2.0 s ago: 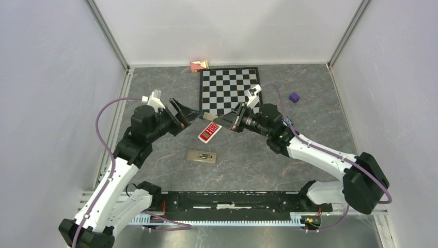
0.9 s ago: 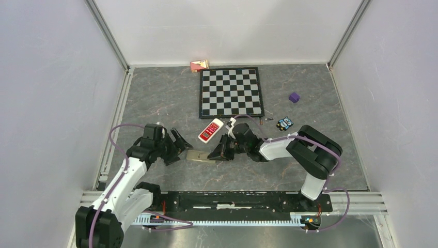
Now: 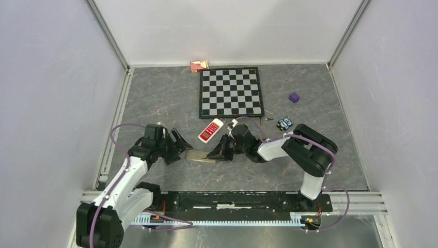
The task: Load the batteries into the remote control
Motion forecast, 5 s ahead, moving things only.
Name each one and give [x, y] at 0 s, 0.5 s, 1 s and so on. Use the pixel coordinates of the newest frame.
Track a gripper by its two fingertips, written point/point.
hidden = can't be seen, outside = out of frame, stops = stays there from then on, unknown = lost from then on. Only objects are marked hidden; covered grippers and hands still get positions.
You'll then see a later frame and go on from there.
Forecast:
beige remote control: [201, 156] [201, 156] [201, 156] [201, 156] [201, 156] [201, 156] [201, 156] [201, 156] [220, 142] [266, 125] hidden
robot's left gripper: [180, 157]/[192, 147] [180, 157]/[192, 148] [179, 158]/[191, 148] [179, 158]/[190, 149] [180, 156]/[190, 149] [181, 156]/[190, 148] [167, 145]/[181, 133] [162, 144]/[175, 131] [163, 144]/[176, 131] [161, 138]/[175, 127] [167, 132]/[180, 122]
robot's right gripper: [208, 157]/[209, 157] [206, 157]/[209, 159] [206, 155]/[212, 159] [212, 154]/[214, 155] [209, 153]/[209, 153] [209, 154]/[209, 154] [203, 149]/[213, 136] [208, 164]/[210, 148] [213, 154]/[216, 146] [270, 132]/[280, 132] [297, 144]/[306, 148]

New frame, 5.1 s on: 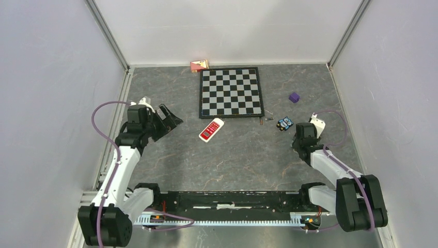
red and white remote control: [211, 130] [211, 130] [211, 130] [211, 131] [229, 136] [233, 144] [231, 148] [230, 152] stops
robot's left gripper: [168, 131]/[182, 121] [191, 126]/[207, 124] [201, 128]/[217, 134] [205, 132]/[213, 136] [224, 140]/[230, 142] [227, 148]/[230, 149] [226, 150]/[228, 151] [225, 143]/[229, 147] [207, 120]/[222, 125] [189, 118]/[207, 118] [186, 121]/[202, 119]
robot's right gripper: [296, 143]/[306, 148] [290, 126]/[306, 132] [282, 125]/[297, 130] [277, 127]/[292, 131] [240, 126]/[249, 118] [240, 141]/[238, 121] [241, 143]/[238, 135] [238, 138]/[238, 138] [238, 129]/[240, 122] [233, 158]/[236, 140] [231, 156]/[230, 138]

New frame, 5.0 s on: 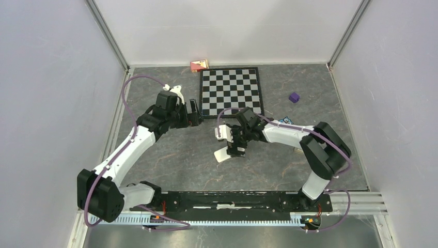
red and white remote control: [229, 152] [229, 151] [229, 149] [224, 140] [219, 131] [218, 124] [216, 117] [220, 113] [219, 111] stops
white battery cover: hidden hidden hidden hidden hidden hidden [227, 119] [232, 115] [231, 113] stops
robot's left gripper: [186, 122]/[202, 119] [184, 123]/[201, 120] [189, 132]/[204, 129] [207, 136]/[217, 132] [217, 135]/[218, 134] [214, 127]/[215, 126] [212, 119]/[214, 118] [216, 115]/[216, 114] [214, 114]/[215, 112] [213, 110]/[214, 109] [214, 110]/[214, 109]
robot's right gripper: [231, 156]/[229, 139] [232, 157]/[229, 144] [231, 154]/[231, 144] [221, 140]/[224, 129] [220, 139]/[223, 129] [224, 124]/[234, 112] [244, 108]/[258, 105] [235, 109]/[237, 109] [230, 108]/[233, 108] [226, 110]/[231, 109] [228, 110]/[228, 110]

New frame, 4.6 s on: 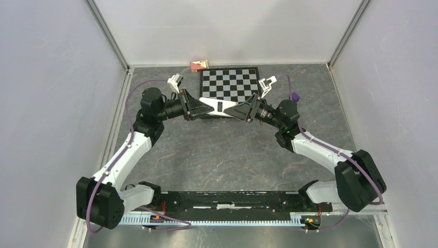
red and white remote control: [218, 107] [220, 109] [219, 109] [216, 109] [212, 119] [213, 127] [216, 132] [216, 131] [213, 127] [206, 123] [202, 119]
white battery cover: [231, 109] [233, 111] [234, 111] [231, 115] hidden [248, 128] hidden [248, 128] stops
robot's left gripper: [213, 110]/[214, 109] [214, 110]/[214, 109] [214, 111]/[214, 110] [211, 112]/[211, 111] [207, 121]/[209, 120] [209, 129]/[210, 129] [210, 133]/[210, 133] [212, 125]/[213, 127] [211, 122]/[212, 122] [199, 118]/[200, 118] [199, 117]/[201, 116]
robot's right gripper: [225, 110]/[227, 109] [229, 111]/[229, 111] [232, 112]/[232, 112] [234, 110]/[234, 110] [233, 116]/[234, 117] [227, 121]/[233, 113] [219, 136]/[219, 131] [218, 134]/[218, 134] [215, 127]/[216, 123] [252, 111]/[259, 110] [264, 121]/[272, 120]

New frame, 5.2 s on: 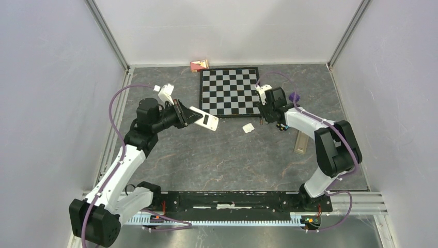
red and white remote control: [203, 119] [205, 118] [206, 116] [205, 113] [205, 112] [207, 111] [206, 108] [203, 104] stops
small dark battery: hidden [268, 119] [268, 119] hidden [262, 96] [232, 103] [218, 103] [217, 102] [216, 101] stops
robot's left gripper: [200, 115]/[202, 115] [202, 115]/[204, 114] [203, 113]/[205, 112] [202, 110]/[204, 110] [202, 110]/[203, 109] [204, 108]/[204, 107] [201, 105]/[201, 104] [200, 103]/[199, 102] stops
robot's right gripper: [267, 118]/[275, 115] [264, 120]/[268, 112] [268, 121]/[271, 113] [270, 117]/[270, 117] [262, 95]/[262, 95] [232, 101]/[232, 101] [219, 98]/[219, 98] [218, 99]/[218, 99] [217, 97]/[217, 97] [214, 99]/[217, 99] [209, 97]/[224, 93]

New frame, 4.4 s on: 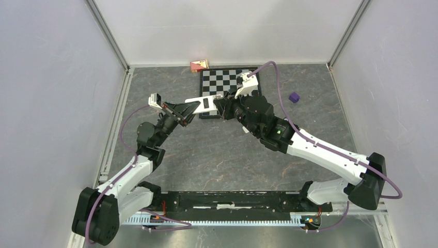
red and white remote control: [203, 104] [203, 102] [203, 99] [203, 96] [205, 98] [204, 97] [203, 97] [203, 96] [203, 95] [204, 95] [203, 99]
small dark battery: [215, 102] [215, 99] [215, 97] [215, 94] [218, 97] [217, 96] [216, 96] [216, 94] [217, 93] [217, 93] [216, 99]
robot's left gripper: [200, 102]/[199, 101] [199, 101]/[198, 100] [198, 98]/[197, 97] stops
robot's right gripper: [214, 100]/[217, 99] [210, 97]/[222, 94] [212, 88]/[231, 88] [217, 90]/[229, 100] [214, 84]/[221, 96] [213, 86]/[215, 92] [212, 86]/[214, 91] [214, 81]/[219, 90] [217, 87]/[219, 89] [218, 88]/[219, 89] [228, 81]/[238, 83]

